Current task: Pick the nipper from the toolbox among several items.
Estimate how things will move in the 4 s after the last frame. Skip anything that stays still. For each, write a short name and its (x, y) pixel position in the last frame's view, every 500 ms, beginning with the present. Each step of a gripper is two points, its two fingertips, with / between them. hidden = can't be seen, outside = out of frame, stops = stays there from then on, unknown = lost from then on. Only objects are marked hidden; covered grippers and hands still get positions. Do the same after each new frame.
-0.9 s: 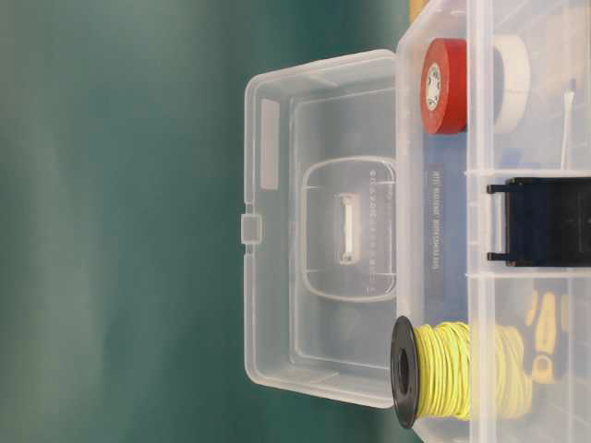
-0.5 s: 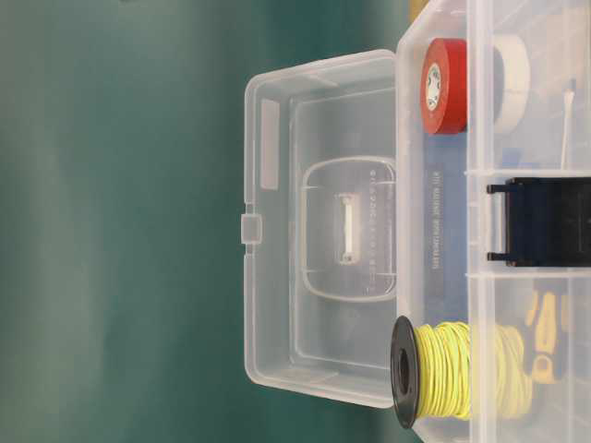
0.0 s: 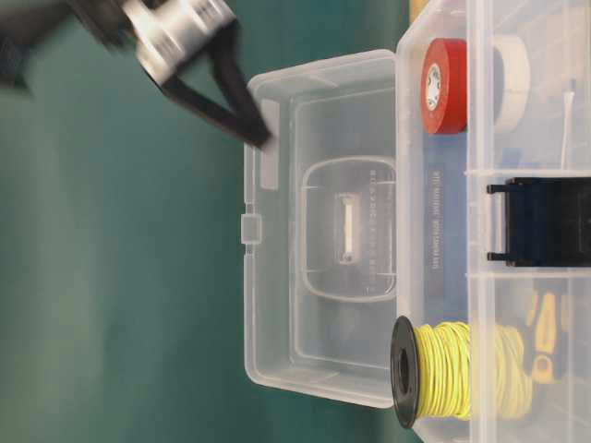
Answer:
blue-handled nipper: (523, 229) (523, 229) (523, 229) (481, 229) (307, 224) hidden hidden hidden hidden
black robot gripper: (271, 139)/(262, 147) (459, 207)/(450, 215) (522, 224)/(511, 227) (486, 216)/(477, 222) (308, 210)/(300, 216) outside outside outside outside

